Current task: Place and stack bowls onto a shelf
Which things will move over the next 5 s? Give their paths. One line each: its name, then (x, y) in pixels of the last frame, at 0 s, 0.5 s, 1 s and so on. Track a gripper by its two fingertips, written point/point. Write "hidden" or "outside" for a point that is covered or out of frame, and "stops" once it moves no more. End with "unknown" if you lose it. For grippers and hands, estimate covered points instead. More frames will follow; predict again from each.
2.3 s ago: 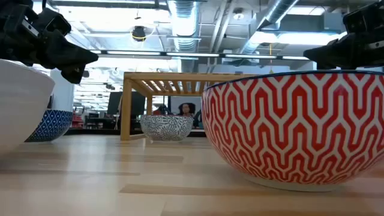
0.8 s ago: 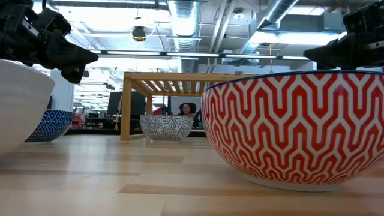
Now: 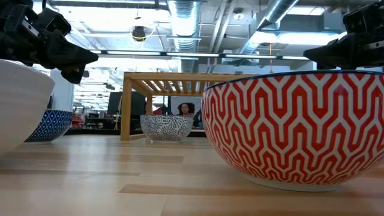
red and white patterned bowl: (298, 129) (298, 129) (298, 129) (298, 129) (298, 129) (296, 128) (289, 127) (307, 119) (298, 81) (256, 0) (239, 13)
robot's right gripper: (303, 55)/(302, 56) outside outside outside (356, 54)/(364, 81) (296, 68)/(317, 89) (315, 116)/(334, 131) (304, 126)/(307, 128) (304, 114)/(305, 115) outside/(253, 1) (249, 27)/(250, 28)

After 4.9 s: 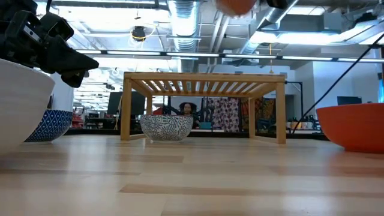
red and white patterned bowl: (236, 2) (252, 59) (246, 67) stops
robot's left gripper: (95, 66)/(95, 66) (95, 65)/(95, 65) (95, 66)/(95, 66) (95, 65)/(95, 65) (97, 66)/(97, 66) (101, 54)/(101, 54) (105, 34)/(105, 34) (110, 28)/(110, 28) (111, 27)/(111, 27) (78, 20)/(73, 2) (43, 89)/(42, 85)
robot's right gripper: (245, 15)/(246, 16) (260, 64)/(260, 64) (256, 72)/(256, 72) (255, 71)/(259, 73) (258, 63)/(264, 67) (268, 33)/(274, 39) outside/(265, 10) outside outside outside outside

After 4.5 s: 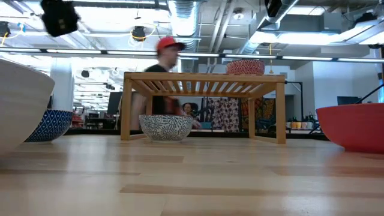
blue patterned bowl: (41, 125) (41, 125) (42, 122) (50, 105) (57, 88) (75, 71) (133, 50) (169, 49) (185, 56) (192, 56) (198, 51)
robot's left gripper: (78, 20)/(73, 2) (43, 89)/(42, 85) (40, 105)/(38, 106) (37, 114)/(34, 116) (27, 117)/(26, 117) (64, 45)/(64, 45) (119, 27)/(119, 27) (146, 56)/(146, 56) (159, 55)/(159, 55) (161, 56)/(161, 56) (166, 61)/(166, 61)
robot's right gripper: outside outside outside outside outside outside outside (213, 30)/(219, 40) (207, 38)/(214, 49) (212, 49)/(219, 59) (215, 43)/(220, 55)

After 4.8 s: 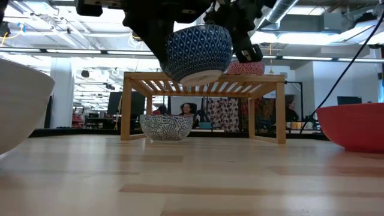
blue patterned bowl: (196, 55) (201, 45) (207, 34) (225, 35) (241, 43) (242, 49) (243, 55) stops
robot's left gripper: (163, 60)/(163, 60) (161, 62)/(161, 62) (192, 24)/(192, 24) (226, 40)/(226, 40) (237, 48)/(237, 48) (238, 54)/(238, 54) (237, 55)/(237, 55) (236, 55)/(236, 55) (236, 54)/(235, 54) (233, 50)/(233, 51) (224, 11)/(224, 10)
robot's right gripper: (212, 48)/(219, 58) (224, 31)/(227, 43) outside/(265, 7) outside outside outside outside outside outside outside outside/(271, 4)

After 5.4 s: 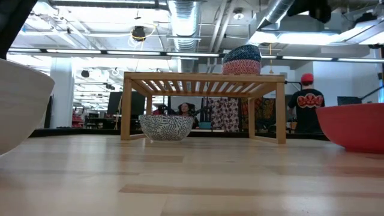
robot's right gripper: (289, 13)/(289, 13) outside outside (246, 32)/(247, 32) (247, 45)/(247, 45) (248, 50)/(248, 50) (250, 42)/(250, 42) (252, 3)/(252, 4) (252, 1)/(252, 3) outside/(268, 0) (363, 42)/(364, 64)

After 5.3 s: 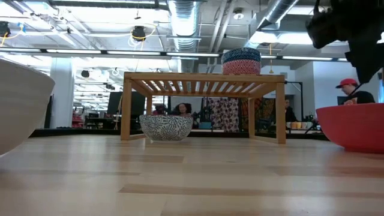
plain red bowl: (367, 128) (340, 88) (314, 49) (283, 30) (247, 41) (210, 52) (187, 59) (185, 61) stops
robot's right gripper: (358, 68)/(364, 83) (364, 111)/(368, 117) (356, 76)/(356, 77) outside (187, 17)/(187, 18) (191, 53)/(191, 53) (194, 54)/(193, 54) (189, 52)/(189, 53) (194, 28)/(194, 34) outside outside

